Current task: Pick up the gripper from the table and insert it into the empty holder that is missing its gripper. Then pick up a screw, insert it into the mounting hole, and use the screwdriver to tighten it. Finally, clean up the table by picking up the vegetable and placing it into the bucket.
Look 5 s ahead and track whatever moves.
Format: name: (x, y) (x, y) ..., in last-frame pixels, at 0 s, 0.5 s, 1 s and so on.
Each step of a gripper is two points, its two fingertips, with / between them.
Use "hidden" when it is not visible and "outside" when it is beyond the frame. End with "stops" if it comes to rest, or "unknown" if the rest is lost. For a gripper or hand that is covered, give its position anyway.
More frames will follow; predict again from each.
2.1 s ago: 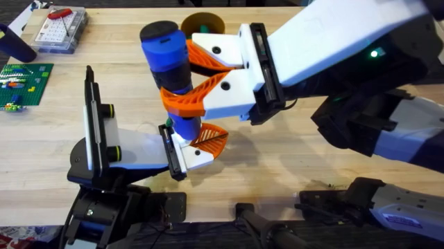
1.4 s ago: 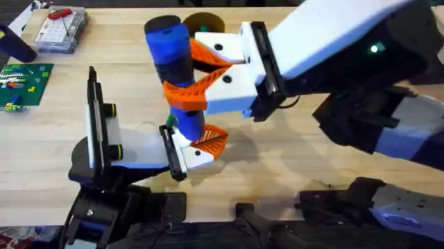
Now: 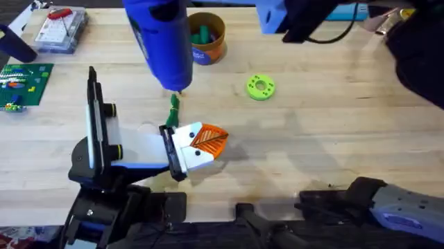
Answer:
blue electric screwdriver: (157, 12) (165, 29) (162, 45) (158, 61) (161, 65) (161, 75) (160, 76) (159, 78) (159, 81) (161, 84) (164, 88)
right gripper: outside (128, 8)/(140, 0) (134, 41)/(143, 19) (141, 74)/(146, 37) (146, 82)/(148, 43) (146, 92)/(148, 53) (146, 92)/(147, 54) (144, 92)/(146, 56) (145, 94)/(146, 58) (147, 98)/(147, 61) (152, 105)/(152, 66)

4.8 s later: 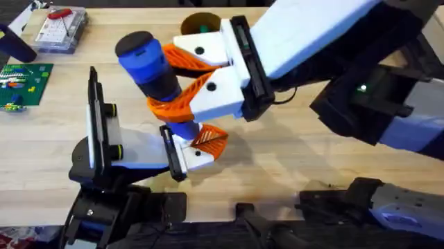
blue electric screwdriver: (161, 86) (169, 92) (169, 92) (168, 92) (168, 88) (168, 88) (167, 92) (167, 95) (169, 97) (171, 99) (170, 94)
right gripper: (148, 101)/(148, 63) (159, 111)/(160, 71) (158, 111)/(160, 71) (157, 110)/(159, 71) (156, 103)/(158, 67) (156, 103)/(158, 68) (156, 109)/(157, 72) (157, 113)/(157, 75) (159, 116)/(159, 77) (161, 118)/(161, 79) (159, 110)/(160, 74)

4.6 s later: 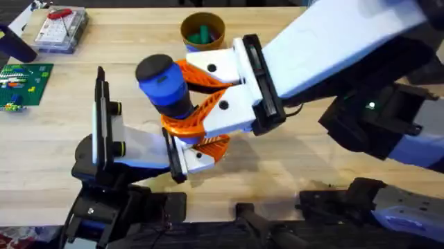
blue electric screwdriver: (171, 99) (170, 93) (169, 87) (169, 83) (172, 88) (176, 94) (173, 94) (170, 92) (166, 90) (164, 89) (162, 89)
right gripper: (162, 118)/(162, 79) (158, 108)/(160, 73) (155, 98)/(158, 67) (153, 92)/(158, 63) (158, 100)/(163, 69) (164, 109)/(169, 74) (161, 110)/(165, 74) (157, 108)/(160, 72) (153, 107)/(156, 70) (150, 107)/(153, 68) (150, 109)/(151, 67)

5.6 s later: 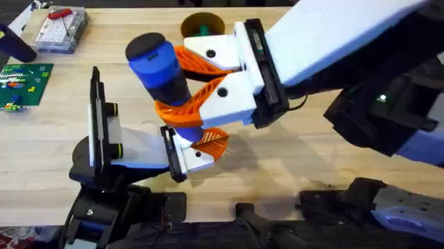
blue electric screwdriver: (167, 87) (165, 88) (164, 89) (164, 90) (163, 89) (163, 89) (158, 95) (158, 94) (163, 93) (167, 95) (171, 98)
right gripper: (155, 105)/(157, 66) (154, 108)/(155, 66) (153, 109)/(154, 68) (152, 109)/(153, 68) (152, 109)/(153, 68) (152, 109)/(153, 67) (148, 115)/(146, 75) (148, 114)/(147, 74) (153, 112)/(152, 72) (157, 115)/(157, 74) (161, 117)/(161, 77)

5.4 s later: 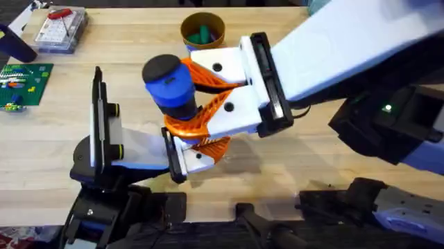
blue electric screwdriver: (175, 100) (175, 100) (176, 98) (178, 82) (181, 65) (231, 47) (291, 33) (315, 60) (316, 73) stops
left gripper: (230, 136)/(230, 139) (230, 136)/(230, 139) (230, 136)/(230, 138) (229, 135)/(229, 138) (229, 135)/(229, 138) (229, 135)/(229, 138) (229, 135)/(229, 138) (228, 132)/(228, 134) (228, 131)/(228, 133) (218, 118)/(227, 130) (201, 98)/(226, 124)
right gripper: (164, 120)/(165, 78) (166, 122)/(165, 79) (166, 119)/(166, 76) (165, 98)/(167, 59) (164, 76)/(169, 43) (211, 53)/(221, 22) (269, 38)/(281, 13) (296, 61)/(305, 46) (299, 76)/(307, 62) (303, 61)/(311, 44) (310, 30)/(319, 8)

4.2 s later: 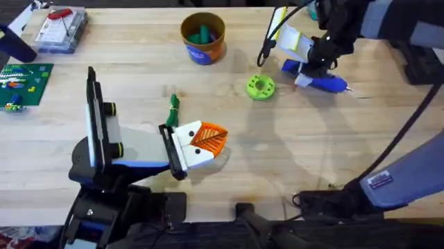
left gripper: (228, 131)/(228, 133) (211, 110)/(227, 127) (184, 91)/(216, 112) (141, 73)/(189, 83) (145, 86)/(190, 93) (149, 100)/(191, 109) (147, 103)/(186, 110) (148, 107)/(185, 114) (149, 107)/(187, 114) (151, 106)/(185, 113) (152, 105)/(183, 111)
right gripper: (299, 80)/(307, 66) (306, 49)/(314, 30) (336, 32)/(355, 14) (400, 38)/(443, 29) (361, 92)/(419, 83) (356, 95)/(411, 87) (356, 95)/(411, 87) (356, 95)/(411, 87) (356, 95)/(411, 87) (352, 93)/(406, 85) (348, 90)/(400, 84)

